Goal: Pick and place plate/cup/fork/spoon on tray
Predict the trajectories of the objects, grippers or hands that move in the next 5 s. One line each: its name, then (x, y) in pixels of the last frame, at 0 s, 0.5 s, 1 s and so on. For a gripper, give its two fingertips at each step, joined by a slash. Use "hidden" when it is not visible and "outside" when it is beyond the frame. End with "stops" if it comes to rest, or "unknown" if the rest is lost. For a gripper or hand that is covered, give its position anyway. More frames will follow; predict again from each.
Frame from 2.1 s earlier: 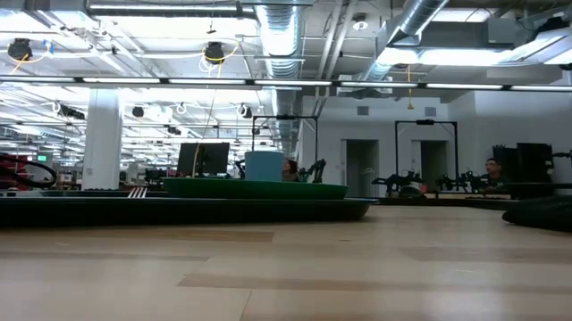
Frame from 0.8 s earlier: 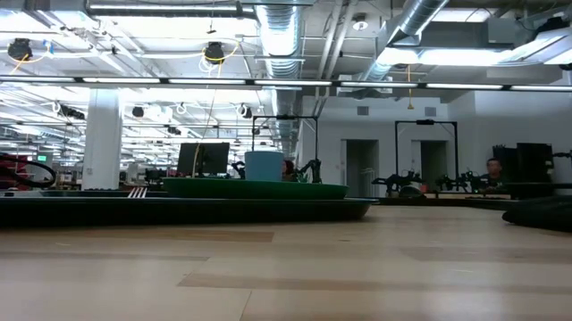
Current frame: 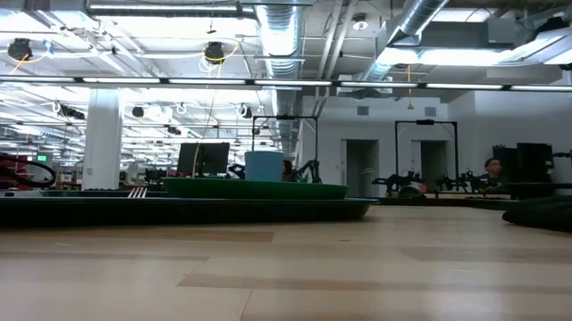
spoon with orange handle: hidden hidden hidden hidden (47, 123) (52, 142) (81, 144) (109, 125) (86, 111) (78, 138) (63, 158)
robot's left gripper: outside outside outside (107, 77)/(107, 77) (84, 133)/(84, 133) (75, 149)/(75, 149) (76, 159)/(76, 159) (143, 138)/(143, 138) (116, 120)/(116, 120) (121, 136)/(121, 136) (94, 163)/(94, 163)

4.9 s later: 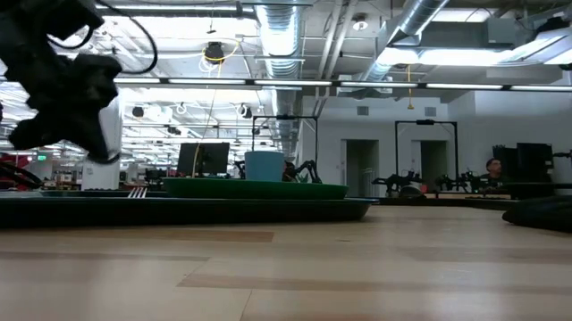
spoon with orange handle: (66, 152) (50, 180) (43, 192) (45, 194) stops
robot's left gripper: (108, 154)/(108, 154) (86, 170)/(86, 170) (79, 184)/(79, 184) (77, 185)/(78, 184) (71, 189)/(84, 181) (77, 182)/(91, 173) (94, 160)/(107, 150) (135, 127)/(145, 113) (164, 48)/(167, 32) (125, 15)/outside (126, 22)/(123, 7)

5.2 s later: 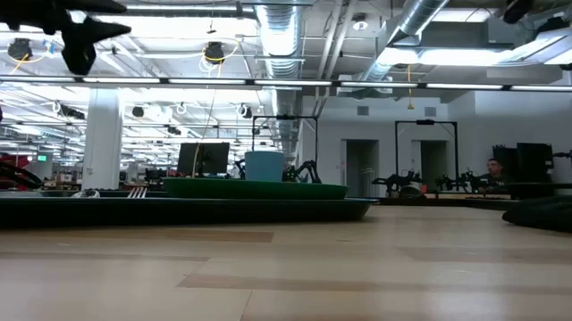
robot's left gripper: (130, 26)/(126, 10) (147, 64)/(142, 48) (150, 75)/(145, 60) stops
robot's right gripper: outside outside (476, 8)/(465, 24) (465, 35)/(456, 50) (464, 61)/(456, 73) stops

